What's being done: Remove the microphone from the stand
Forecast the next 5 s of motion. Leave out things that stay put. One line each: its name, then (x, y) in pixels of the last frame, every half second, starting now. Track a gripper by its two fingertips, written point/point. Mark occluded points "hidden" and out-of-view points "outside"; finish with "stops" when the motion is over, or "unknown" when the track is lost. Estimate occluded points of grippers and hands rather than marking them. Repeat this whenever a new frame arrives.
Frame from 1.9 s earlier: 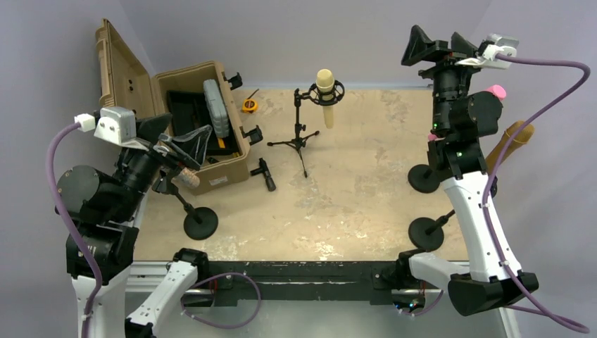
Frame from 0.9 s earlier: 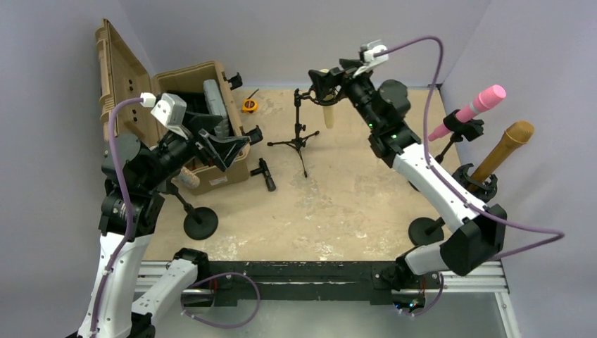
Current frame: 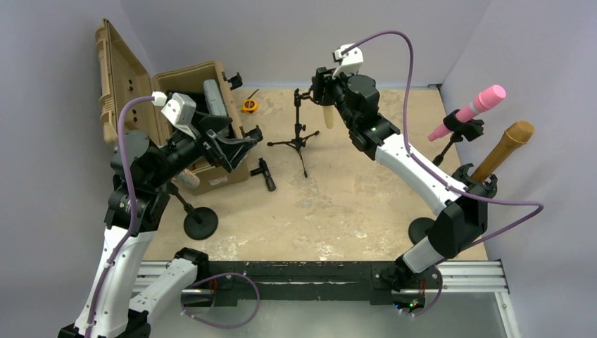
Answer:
cream microphone: (326, 97) (326, 98) (321, 84) (325, 55) (318, 65) (284, 186) (272, 216) (283, 223) (284, 220) (282, 224) (274, 224)
robot's right gripper: (314, 78)/(332, 74) (313, 79)/(331, 75) (314, 74)/(327, 70) (320, 30)/(336, 27) (326, 47)/(340, 36) (283, 166)/(286, 158) (270, 187)/(274, 184) (273, 189)/(281, 190) (279, 183)/(287, 186) (279, 187)/(285, 190) (275, 185)/(285, 189)

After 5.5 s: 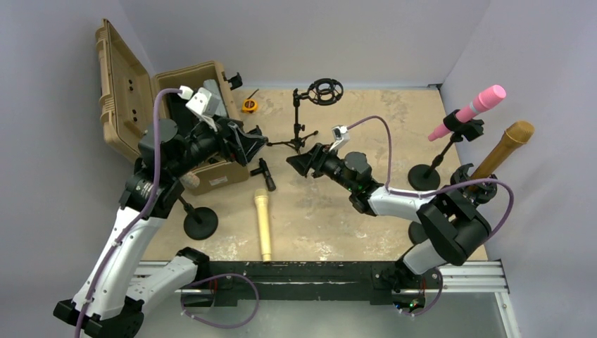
black tripod stand with shock mount: (305, 121) (305, 121) (305, 121) (308, 124) (308, 136) (309, 147) stops
robot's left gripper: (244, 123)/(267, 138) (270, 131)/(292, 137) (283, 114)/(306, 116) (301, 108)/(302, 109) (299, 127)/(300, 128) (298, 133)/(308, 141) (273, 135)/(290, 144) (252, 131)/(271, 149) (253, 138)/(272, 158) stops
robot's right gripper: (287, 159)/(299, 157) (304, 150)/(316, 147) (321, 149)/(333, 145) (314, 162)/(326, 157) (301, 173)/(310, 166) (302, 160)/(311, 154) (306, 159)/(314, 154) (303, 158)/(309, 153) (301, 151)/(307, 148) (299, 152)/(303, 150) (298, 150)/(299, 150)

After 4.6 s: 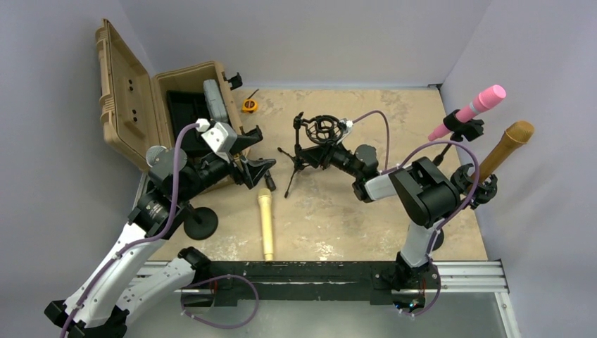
black tripod stand with shock mount: (309, 147) (306, 146) (306, 147) (308, 147) (308, 147) (308, 146) (308, 145) (307, 138) (307, 126) (299, 120) (299, 120)
robot's right gripper: (297, 153)/(301, 151) (299, 149)/(301, 149) (299, 149)/(301, 149) (293, 153)/(304, 150) (301, 161)/(307, 159) (301, 156)/(302, 159) (302, 145)/(303, 148) (302, 144)/(303, 145) (301, 130)/(303, 130) stops

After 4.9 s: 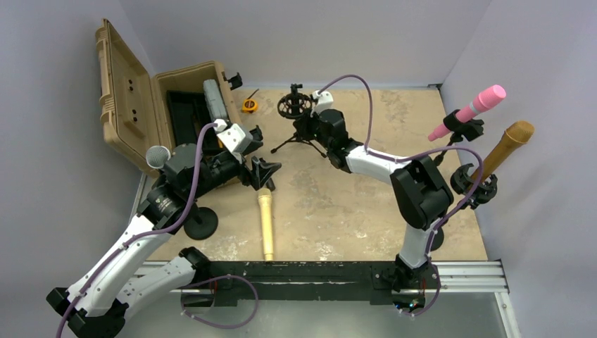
black tripod stand with shock mount: (297, 118) (306, 126) (306, 126) (306, 126) (306, 126) (306, 125) (306, 118) (305, 113) (305, 116) (305, 120) (299, 120)
robot's right gripper: (297, 123)/(300, 122) (303, 135)/(313, 133) (303, 135)/(309, 138) (301, 131)/(304, 135) (301, 130)/(302, 133) (301, 127)/(302, 130) (302, 120)/(305, 122) (302, 116)/(306, 117) (301, 115)/(314, 115) (309, 128)/(321, 127) (312, 122)/(328, 121)

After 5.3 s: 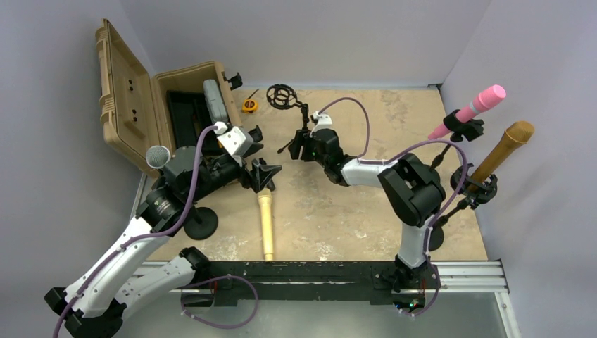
black tripod stand with shock mount: (296, 120) (294, 102) (294, 84) stops
glittery microphone with silver head: (173, 167) (173, 167) (173, 167) (173, 167) (173, 167) (173, 167) (173, 167) (175, 166) (207, 172) (230, 178) (230, 180)
black round-base microphone stand: (191, 209) (191, 209) (191, 209) (191, 209) (191, 209) (191, 209) (191, 209) (192, 209) (210, 207) (227, 213) (228, 214)
robot's left gripper: (264, 146)/(280, 166) (263, 146)/(279, 165) (262, 146)/(279, 165) (266, 146)/(282, 166) (250, 136)/(270, 153) (154, 162)/(184, 164) (147, 163)/(182, 161) (152, 157)/(173, 154) (187, 161)/(206, 167) (223, 161)/(237, 174) (199, 161)/(228, 182)
robot's right gripper: (290, 147)/(306, 146) (280, 124)/(295, 124) (282, 101)/(297, 101) (285, 124)/(309, 121) (269, 159)/(288, 147) (252, 173)/(266, 154) (245, 183)/(259, 163) (231, 193)/(246, 172) (224, 199)/(238, 172) (237, 192)/(251, 162) (237, 177)/(257, 148)

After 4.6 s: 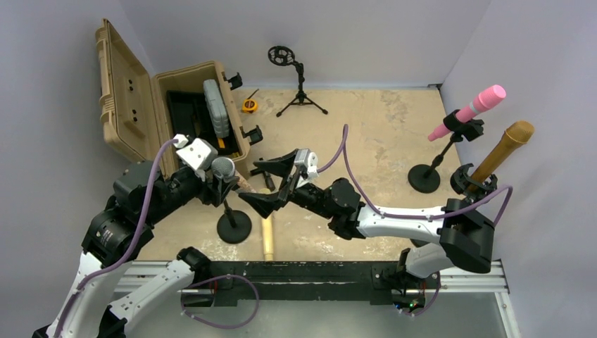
glittery microphone with silver head: (234, 179) (229, 180) (229, 180) (229, 180) (229, 181) (235, 178) (240, 174) (240, 176) (240, 176) (240, 173) (267, 153)
robot's left gripper: (221, 160)/(239, 176) (184, 162)/(216, 181) (153, 175)/(191, 186) (149, 184)/(187, 194) (177, 189)/(209, 205) (196, 193)/(222, 214) (210, 173)/(232, 191) (217, 171)/(234, 185) (215, 175)/(234, 192) (222, 180)/(229, 186) (218, 182)/(227, 189)
robot's right gripper: (239, 193)/(253, 163) (235, 171)/(256, 143) (213, 167)/(237, 137) (196, 181)/(220, 153) (199, 175)/(211, 160) (216, 172)/(222, 155) (219, 178)/(222, 159) (220, 176)/(223, 158) (220, 178)/(222, 159) (220, 177)/(222, 158) (253, 143)/(260, 127)

